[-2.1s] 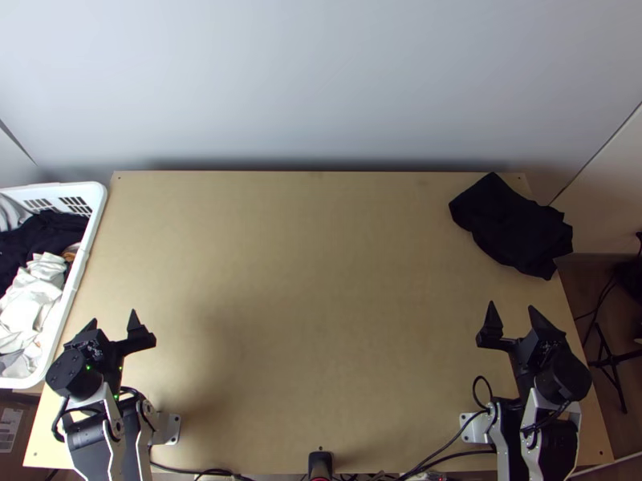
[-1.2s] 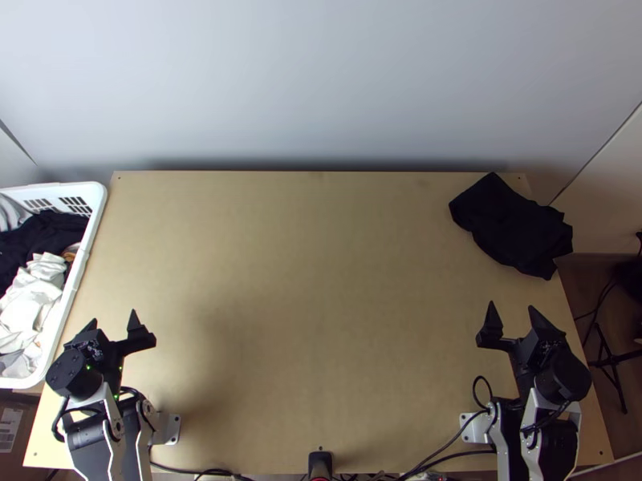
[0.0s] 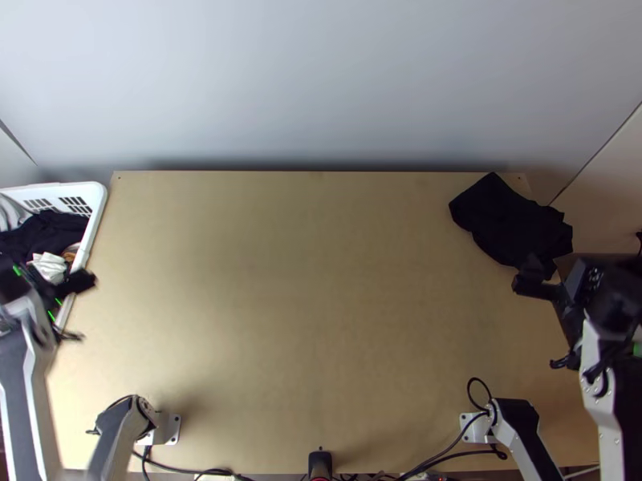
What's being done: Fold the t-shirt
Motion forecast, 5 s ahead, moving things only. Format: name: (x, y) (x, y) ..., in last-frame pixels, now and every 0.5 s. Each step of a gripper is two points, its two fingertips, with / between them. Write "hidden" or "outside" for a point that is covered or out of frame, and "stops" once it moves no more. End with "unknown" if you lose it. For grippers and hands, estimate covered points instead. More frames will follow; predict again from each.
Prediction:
white t-shirt: (27, 304) (27, 304) (27, 304) (27, 304) (27, 303) (27, 293) (23, 285) (43, 270) (89, 253) (165, 249) (213, 253)
robot's left gripper: (40, 294)/(81, 275) outside/(17, 267) outside/(6, 298) outside outside outside outside outside outside (200, 99)/(200, 99) (319, 77)/(319, 77)
robot's right gripper: (526, 253)/(576, 261) (521, 248)/(570, 258) (503, 253)/(552, 259) (495, 252)/(543, 255) (493, 253)/(541, 256) (490, 254)/(538, 255) (489, 259)/(537, 259) (491, 264)/(540, 264) (494, 270)/(543, 270) (497, 272)/(546, 273) (502, 275)/(551, 278)

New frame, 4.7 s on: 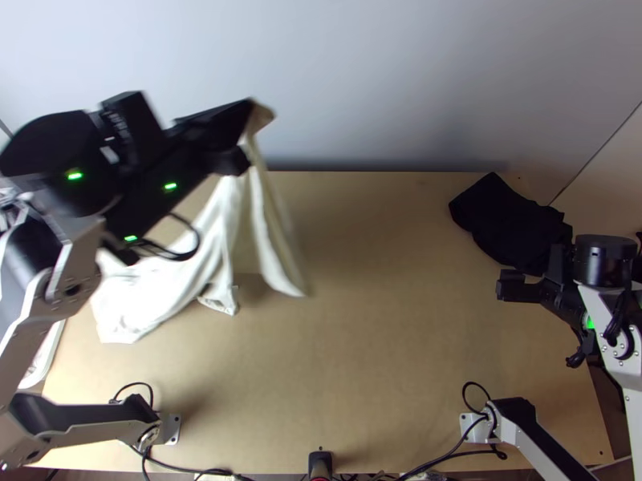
white t-shirt: (201, 249) (221, 256) (242, 264) (253, 267) (249, 268) (247, 269) (247, 269) (247, 269) (252, 268) (272, 268) (285, 269)
robot's left gripper: (258, 98)/(258, 98) (340, 58)/(340, 58) (246, 79)/(246, 79) (194, 155)/(194, 155) (154, 195)/(165, 195) (136, 248)/(175, 250) (140, 279)/(177, 285) (144, 290)/(180, 297) (154, 296)/(188, 305) (178, 309)/(208, 323) (215, 309)/(241, 330)
robot's right gripper: (499, 273)/(549, 276) (503, 277)/(552, 280) (494, 279)/(541, 281) (461, 282)/(505, 273) (397, 276)/(431, 257) (336, 279)/(363, 261) (318, 283)/(341, 268) (325, 275)/(327, 273) (338, 257)/(338, 257) (363, 237)/(363, 237) (368, 238)/(368, 238)

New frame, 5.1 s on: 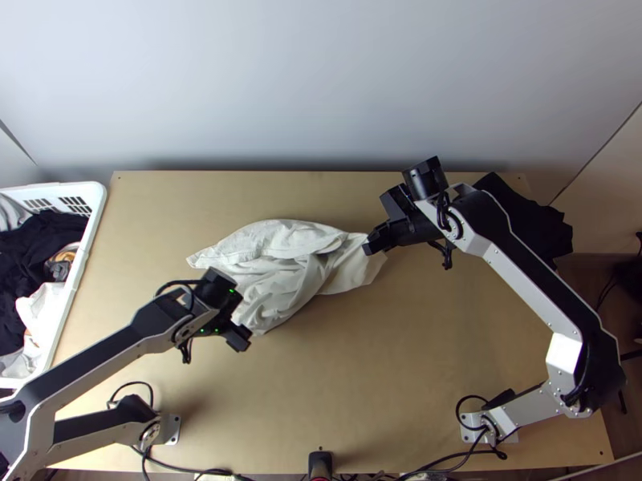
white t-shirt: (285, 269) (285, 269) (298, 262) (293, 239) (255, 212) (205, 212) (167, 222) (183, 239) (233, 239) (253, 257) (255, 264)
robot's left gripper: (220, 313)/(245, 334) (240, 321)/(253, 334) (242, 305)/(242, 305) (181, 213)/(181, 213) (105, 152)/(105, 152) outside outside outside (115, 106)/(115, 106) (201, 145)/(219, 149) (226, 200)/(258, 210)
robot's right gripper: (368, 239)/(368, 239) (369, 237)/(369, 236) (379, 230)/(380, 230) (404, 208)/(404, 208) (423, 160)/(423, 159) (411, 135)/(411, 135) (381, 129)/(381, 128) (348, 155)/(348, 155) (365, 174)/(366, 174) (382, 208)/(382, 207) (393, 218)/(393, 218)

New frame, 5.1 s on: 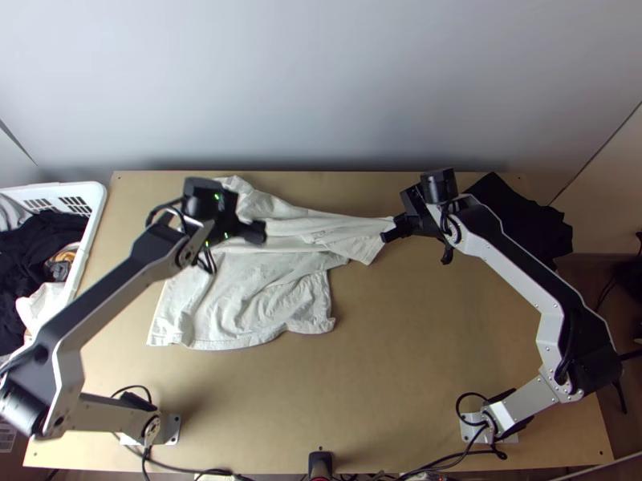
white t-shirt: (255, 265) (255, 265) (255, 265) (256, 265) (256, 265) (257, 264) (264, 262) (270, 268) (272, 274) stops
robot's left gripper: (235, 213)/(266, 225) (274, 287)/(299, 310) (299, 314)/(320, 342) (308, 316)/(328, 344) (309, 313)/(322, 331) (307, 319)/(307, 319) (272, 301)/(272, 301) (218, 319)/(218, 319) (202, 333)/(202, 333) (200, 337)/(200, 337) (194, 339)/(194, 339)
robot's right gripper: (394, 219)/(394, 219) (395, 221)/(395, 221) (397, 220)/(397, 220) (398, 219)/(398, 219) (398, 219)/(398, 219) (403, 219)/(403, 219) (413, 228)/(413, 228) (427, 259)/(427, 259) (417, 282)/(434, 279) (369, 324)/(391, 302) (335, 342)/(349, 317)

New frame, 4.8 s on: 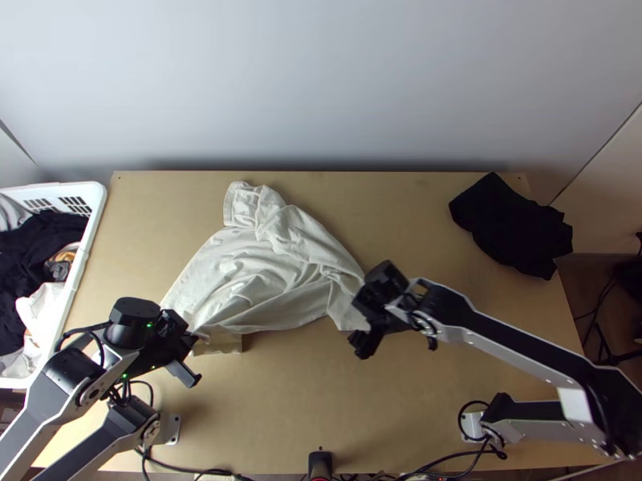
white t-shirt: (270, 276) (270, 275) (269, 275) (269, 275) (259, 251) (249, 227) (246, 205) (266, 200) (299, 210) (360, 220) (380, 244)
robot's left gripper: (197, 339)/(197, 339) (192, 338)/(192, 338) (191, 337)/(191, 337) (188, 333)/(188, 333) (162, 285)/(162, 285) (107, 214)/(107, 214) outside outside (18, 72)/(18, 72) (119, 96)/(119, 96) (111, 127)/(111, 127)
robot's right gripper: (346, 341)/(362, 314) (329, 343)/(343, 320) (336, 324)/(337, 321) (346, 299)/(346, 299) (389, 236)/(389, 236) (440, 176)/(440, 176) (517, 117)/(517, 117) (581, 96)/(582, 96) (640, 102)/(640, 102) outside outside

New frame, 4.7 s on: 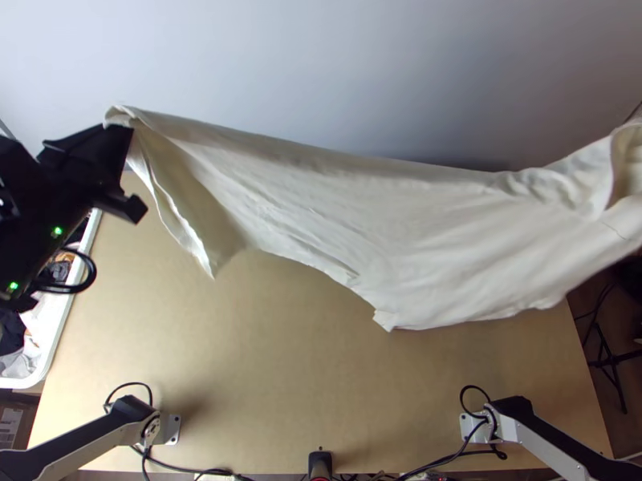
white t-shirt: (386, 228) (377, 254) (367, 279) (355, 292) (338, 284) (325, 278) (323, 276) (318, 266) (314, 260) (314, 262) (314, 267)
robot's left gripper: (137, 115)/(137, 115) (82, 138)/(82, 138) (49, 164)/(49, 164) (159, 220)/(159, 220) (186, 215)/(186, 215) (189, 199)/(189, 199) (207, 193)/(207, 193) (207, 181)/(207, 181) (211, 175)/(211, 175) (209, 183)/(209, 183) (196, 196)/(196, 196)
robot's right gripper: outside outside outside (622, 156)/(623, 156) (478, 129)/(478, 129) (430, 143)/(430, 143) (423, 143)/(423, 143) (417, 147)/(417, 147) (410, 153)/(410, 153) (414, 164)/(414, 164) (418, 189)/(418, 189)

